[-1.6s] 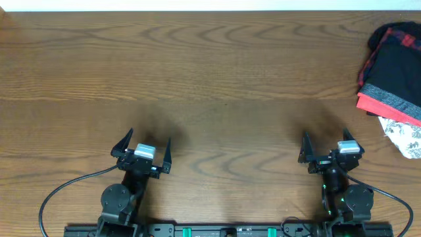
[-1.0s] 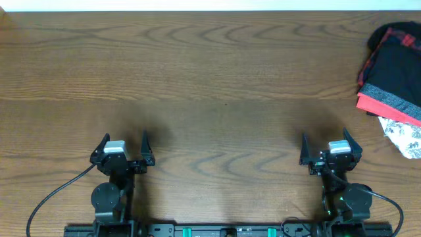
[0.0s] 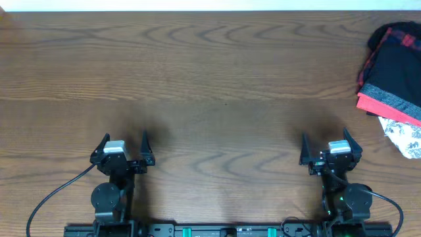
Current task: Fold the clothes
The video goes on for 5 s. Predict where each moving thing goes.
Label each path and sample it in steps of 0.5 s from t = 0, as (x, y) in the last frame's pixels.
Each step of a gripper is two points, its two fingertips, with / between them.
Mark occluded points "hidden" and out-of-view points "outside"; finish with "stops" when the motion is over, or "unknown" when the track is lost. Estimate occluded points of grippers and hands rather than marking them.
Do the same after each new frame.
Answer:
robot's left gripper: (110, 136)/(145, 134) (110, 136)/(145, 134) (112, 137)/(145, 134) (102, 119)/(139, 113) (98, 113)/(136, 107) stops
robot's right gripper: (304, 134)/(342, 130) (304, 134)/(342, 130) (304, 134)/(339, 134) (315, 106)/(353, 110) (348, 88)/(386, 100) outside (415, 113)/outside (410, 117)/outside (419, 107)/outside (414, 114)/outside (418, 117)/(418, 117)

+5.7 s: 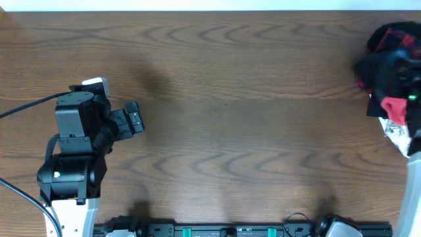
black leggings with red and grey waistband: (390, 82) (345, 92) (328, 98) (289, 106) (280, 108) stops
robot's left gripper: (99, 112)/(136, 105) (99, 112)/(136, 105) (99, 113)/(136, 106) (99, 113)/(136, 106) (119, 94)/(136, 92) (196, 67)/(202, 66) (204, 70)/(209, 67) (197, 80)/(222, 68) (200, 68)/(227, 56) (199, 79)/(225, 69) (202, 78)/(222, 70)
robot's right gripper: (398, 59)/(398, 59) (370, 42)/(370, 42) (333, 50)/(333, 50) (222, 77)/(238, 65) (267, 87)/(279, 83) (296, 96)/(322, 95) (323, 100)/(353, 106) (322, 102)/(352, 108) (319, 103)/(349, 108) stops

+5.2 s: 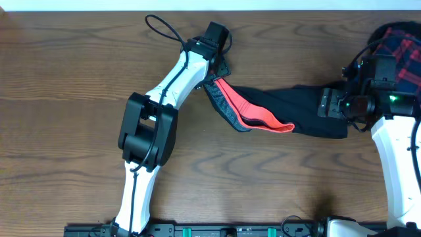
black leggings with red and grey waistband: (280, 109) (280, 109) (279, 109) (270, 106) (237, 102) (234, 102) (234, 102) (234, 102) (234, 101) stops
robot's left gripper: (202, 78)/(222, 70) (204, 85)/(219, 78) (205, 85)/(215, 81) (196, 74)/(197, 74) (157, 75)/(158, 75) (156, 75)/(156, 75) (156, 75)/(156, 75) (156, 75)/(156, 74) (156, 75)/(156, 75) (156, 75)/(156, 75) (153, 68)/(154, 68)
robot's right gripper: (319, 103)/(348, 109) (319, 104)/(348, 109) (319, 103)/(348, 109) (319, 103)/(348, 109) (313, 106)/(340, 110) (288, 125)/(309, 125) (289, 123)/(309, 122) (286, 131)/(306, 129) (291, 120)/(305, 118) (297, 113)/(297, 113) (302, 106)/(302, 106)

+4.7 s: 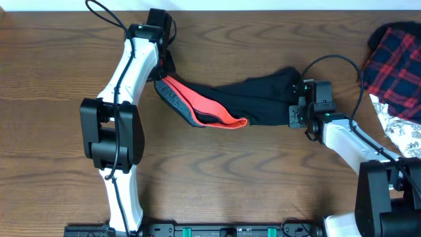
black leggings with red and grey waistband: (234, 99) (234, 98) (234, 98) (232, 110) (227, 111) (227, 111) (227, 111) (227, 111) (227, 111) (226, 110) (220, 109)
robot's left gripper: (156, 75)/(156, 75) (145, 52)/(145, 52) (133, 63)/(133, 63) (126, 50)/(127, 50) (127, 65)/(161, 62) (174, 89)/(196, 89) (192, 134)/(222, 138) (191, 134)/(222, 135) (194, 142)/(221, 141) (194, 142)/(194, 142) (149, 124)/(149, 124)
robot's right gripper: (297, 111)/(297, 111) (316, 86)/(316, 86) (345, 94)/(345, 94) (347, 88)/(352, 88) (312, 99)/(350, 100) (312, 111)/(350, 112) (312, 112)/(350, 113) stops

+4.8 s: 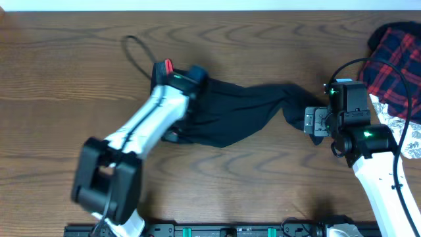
black leggings with red and grey waistband: (224, 109) (213, 109) (206, 112) (202, 117) (202, 117) (202, 117) (202, 117) (200, 117) (196, 118) (191, 118) (191, 118)
robot's left gripper: (168, 128)/(169, 128) (135, 127)/(136, 127) (115, 133)/(116, 133) (108, 140)/(117, 134) (135, 125)/(135, 125) (157, 124)/(163, 123) (159, 129)/(165, 129) (159, 129)/(166, 128) (155, 125)/(167, 123) (113, 125)/(124, 121) (107, 130)/(118, 124)
robot's right gripper: (311, 114)/(349, 115) (311, 114)/(349, 115) (311, 115)/(349, 116) (312, 118)/(336, 118) (294, 122)/(322, 121) (290, 121)/(318, 120) (295, 121)/(312, 120) (291, 124)/(296, 124) stops

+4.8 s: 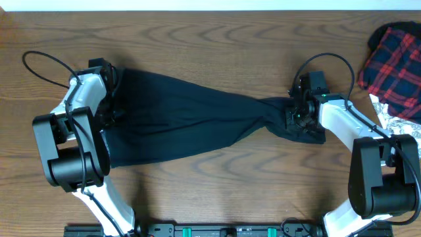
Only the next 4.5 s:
black leggings with red and grey waistband: (188, 118) (195, 118) stops
robot's left gripper: (100, 131)/(111, 125) (120, 126)/(131, 121) (124, 126)/(137, 121) stops
robot's right gripper: (290, 124)/(293, 124) (291, 116)/(297, 116) (302, 99)/(313, 101) (319, 115)/(334, 122) (304, 137)/(315, 140) (304, 135)/(315, 138) (316, 124)/(328, 129) (318, 120)/(330, 125) (314, 128)/(322, 131) (316, 118)/(316, 118)

